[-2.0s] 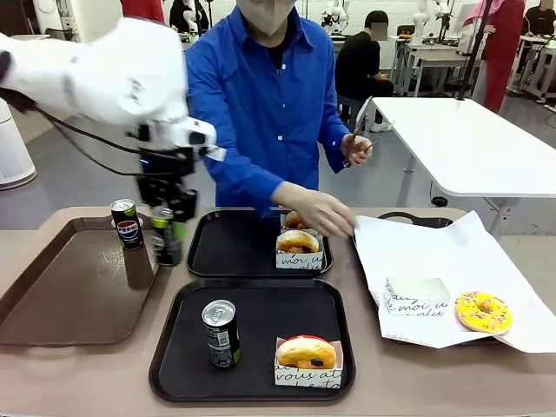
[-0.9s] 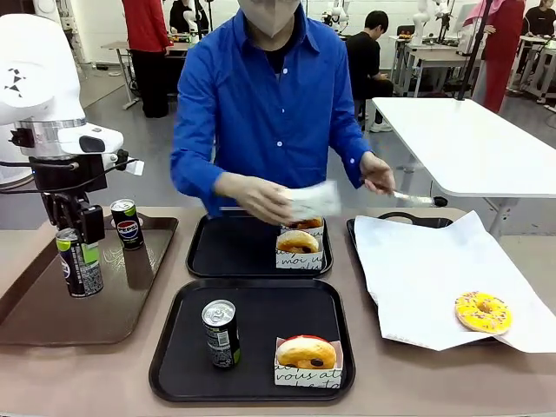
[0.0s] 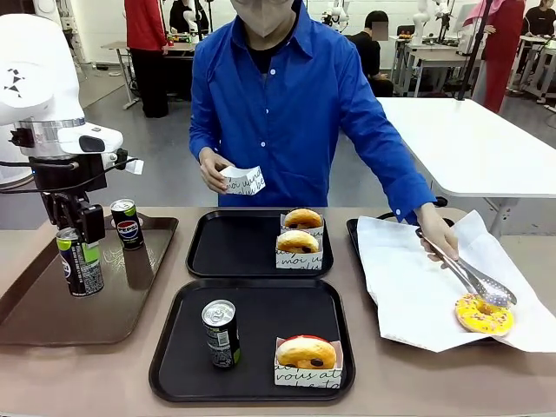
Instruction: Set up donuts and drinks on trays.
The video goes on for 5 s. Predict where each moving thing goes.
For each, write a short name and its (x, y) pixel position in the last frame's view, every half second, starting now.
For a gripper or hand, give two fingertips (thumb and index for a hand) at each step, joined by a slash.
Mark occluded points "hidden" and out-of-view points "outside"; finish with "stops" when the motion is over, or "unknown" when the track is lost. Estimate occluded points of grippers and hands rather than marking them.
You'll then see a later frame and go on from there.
black Pepsi can: (80, 262) (80, 262) (80, 262) (80, 262) (92, 224) (112, 194) (121, 203) (93, 259) (99, 250) (140, 213) (174, 185)
white paper box with lettering: (242, 181) (244, 182) (256, 173) (258, 170) (258, 175) (277, 222) (303, 286) (304, 312) stops
yellow sprinkled donut: (484, 315) (464, 281) (303, 147) (258, 155) (255, 165) (273, 211) (300, 276) (302, 306) stops
metal tongs: (469, 271) (453, 253) (335, 153) (294, 147) (318, 150) (342, 154) (350, 158) (350, 156) (336, 151) (329, 146) (324, 143)
hand on the left: (234, 167)/(227, 181) (235, 168)/(228, 182) (242, 161)/(242, 176) (241, 156)/(247, 169) (239, 160)/(244, 174) (256, 203)/(260, 221) (280, 264)/(283, 285) (266, 267)/(262, 286) (204, 176)/(201, 184) outside outside
hand on the right: (457, 246)/(453, 260) (444, 235)/(438, 245) (344, 156)/(343, 169) (315, 142)/(310, 157) (325, 152)/(316, 167) (337, 160)/(328, 173) (342, 162)/(335, 175) (339, 162)/(332, 174) (328, 162)/(319, 173) (319, 157)/(311, 168) (313, 154)/(305, 165)
robot's left gripper: (91, 260)/(76, 250) (91, 260)/(76, 250) (91, 260)/(76, 250) (91, 260)/(76, 250) (96, 238)/(81, 226) (133, 179)/(117, 167) (136, 198)/(122, 187) (98, 267)/(87, 253) (106, 248)/(95, 235) (166, 188)/(154, 179) (180, 186)/(168, 178)

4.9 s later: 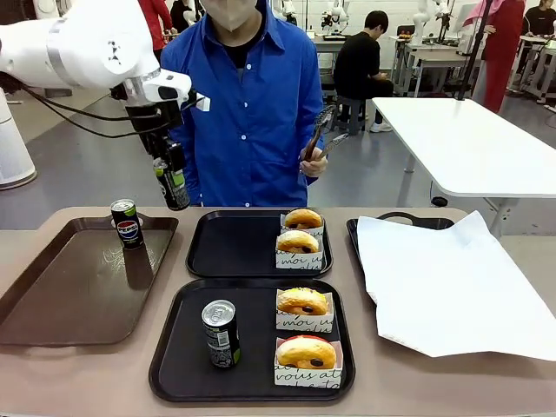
black Pepsi can: (172, 183) (184, 193) (196, 202) (208, 212) (214, 221) stops
metal tongs: (323, 142) (328, 146) (332, 151) stops
hand on the right: (312, 153)/(304, 164) (318, 156)/(310, 168) (324, 160)/(316, 172) stops
robot's left gripper: (180, 184)/(168, 175) (182, 185)/(170, 176) (190, 191)/(179, 181) (214, 215)/(206, 203) (225, 223)/(216, 209) (226, 213)/(214, 196) (222, 230)/(206, 210) (210, 236)/(189, 214) (209, 238)/(185, 218) (209, 239)/(187, 217) (219, 203)/(192, 190)

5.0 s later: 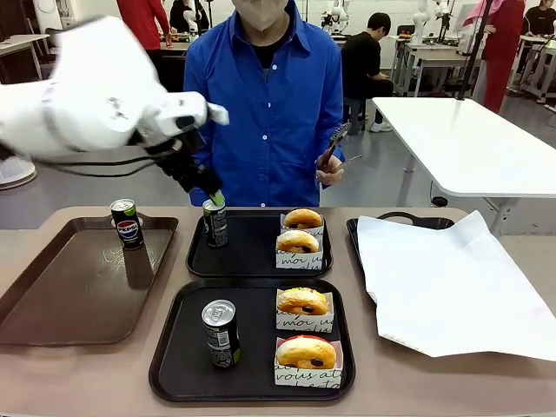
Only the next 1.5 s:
robot's left gripper: (219, 203)/(192, 190) (123, 172)/(113, 183) outside outside

